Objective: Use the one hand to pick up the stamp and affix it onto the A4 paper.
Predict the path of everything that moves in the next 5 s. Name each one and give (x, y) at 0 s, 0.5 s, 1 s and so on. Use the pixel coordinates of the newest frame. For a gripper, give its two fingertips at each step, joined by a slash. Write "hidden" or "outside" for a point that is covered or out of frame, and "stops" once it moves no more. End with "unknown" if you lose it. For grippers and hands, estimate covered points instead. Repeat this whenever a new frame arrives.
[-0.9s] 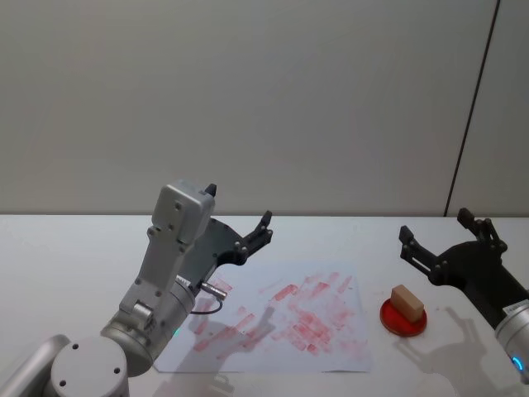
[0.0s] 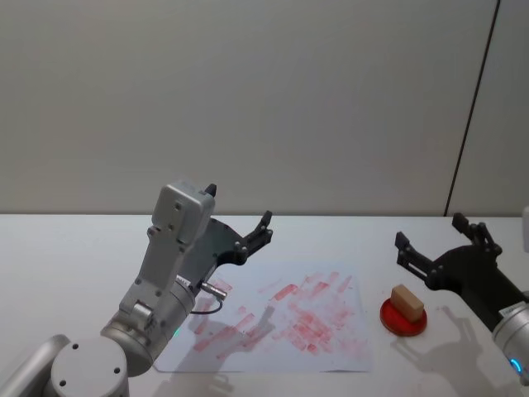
wooden block stamp: (407, 304) (407, 304) (407, 304) (407, 304) (407, 304) (395, 300) (380, 296) (365, 291) (355, 312) (353, 315) (355, 306)
robot's right gripper: (401, 237)/(454, 217) (390, 268)/(438, 244) (386, 292)/(431, 267) (386, 307)/(429, 283) (390, 306)/(417, 291) (398, 295)/(407, 290) (386, 282)/(396, 277) (355, 289)/(364, 282) (342, 310)/(351, 303) (341, 321)/(350, 314) (341, 315)/(350, 308)

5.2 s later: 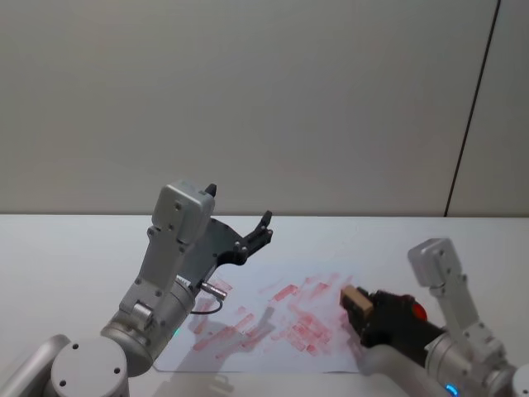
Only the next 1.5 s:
wooden block stamp: (356, 303) (386, 285) (403, 296) (405, 301)
robot's right gripper: (346, 300)/(355, 294) (377, 282)/(386, 276) (393, 292)/(403, 286) (390, 297)/(408, 287)

